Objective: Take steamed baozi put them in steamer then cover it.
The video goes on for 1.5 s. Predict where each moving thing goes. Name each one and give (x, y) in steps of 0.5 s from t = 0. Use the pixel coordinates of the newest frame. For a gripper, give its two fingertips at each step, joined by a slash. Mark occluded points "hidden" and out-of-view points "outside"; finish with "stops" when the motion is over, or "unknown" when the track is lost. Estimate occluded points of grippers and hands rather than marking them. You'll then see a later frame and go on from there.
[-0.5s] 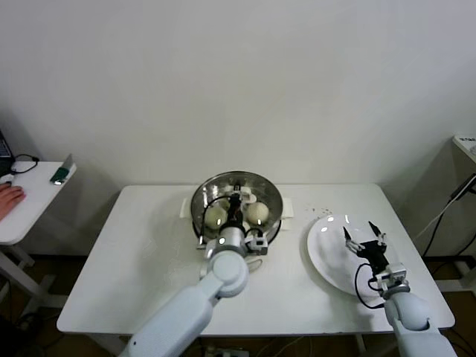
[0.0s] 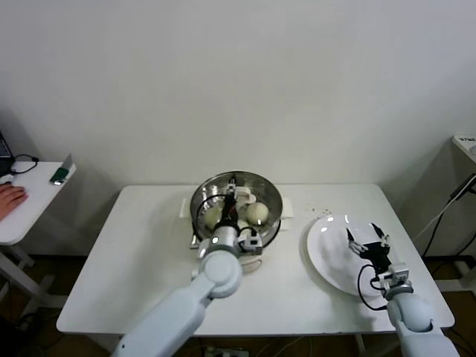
robot's left gripper: (227, 181)/(228, 191) (214, 182)/(221, 204) (173, 194)/(194, 214) (127, 208)/(162, 217)

